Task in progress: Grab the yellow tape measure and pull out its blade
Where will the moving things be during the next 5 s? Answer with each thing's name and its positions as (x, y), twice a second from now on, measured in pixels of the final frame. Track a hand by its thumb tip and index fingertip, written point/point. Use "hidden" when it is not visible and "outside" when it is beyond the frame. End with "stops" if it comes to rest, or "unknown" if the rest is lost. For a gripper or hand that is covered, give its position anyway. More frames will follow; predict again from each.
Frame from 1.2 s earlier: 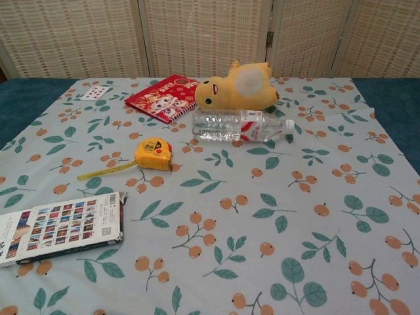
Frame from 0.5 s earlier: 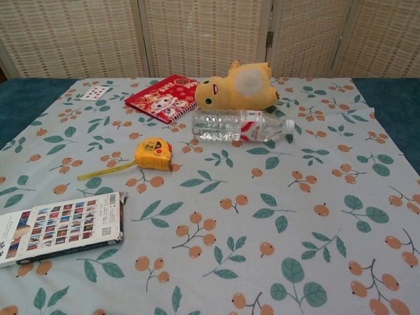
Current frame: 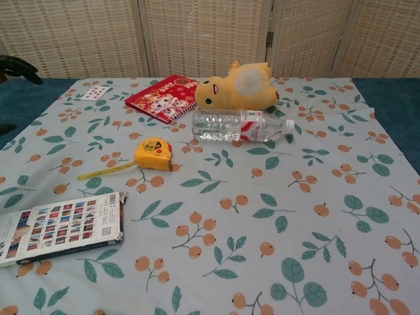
yellow tape measure: (153, 155) (153, 155) (153, 155) (153, 155) (162, 148) (187, 127) (212, 109) (222, 105) (227, 103) stops
left robot hand: (14, 127)/(41, 83) (115, 158)/(142, 113) (144, 167)/(167, 127) (146, 166)/(163, 136) (156, 160)/(168, 133) (182, 141)/(190, 111) (208, 123)/(211, 91) (219, 120)/(218, 88) (224, 118)/(223, 85) (226, 117)/(225, 84) (223, 117)/(221, 84)
right robot hand: outside outside outside outside outside outside (337, 89)/(321, 20) (274, 102)/(261, 41) (252, 104)/(241, 44) (247, 101)/(238, 42) (253, 95)/(246, 37)

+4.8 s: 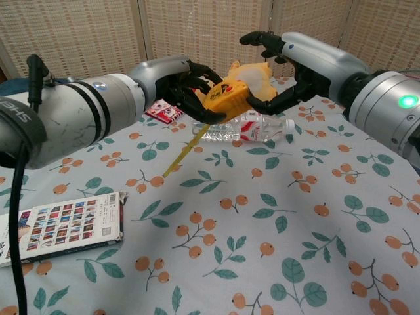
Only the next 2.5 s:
yellow tape measure: (227, 102) (222, 103) (221, 104) (215, 107) (193, 115) (167, 122)
left robot hand: (225, 116)/(223, 83) (220, 117)/(219, 85) (218, 118)/(216, 86) (213, 121)/(211, 89) (191, 129)/(190, 98) (164, 136)/(165, 107)
right robot hand: (248, 99)/(240, 41) (259, 89)/(255, 31) (258, 90)/(255, 68) (262, 90)/(261, 82) (297, 71)/(296, 63) (363, 36)/(363, 27)

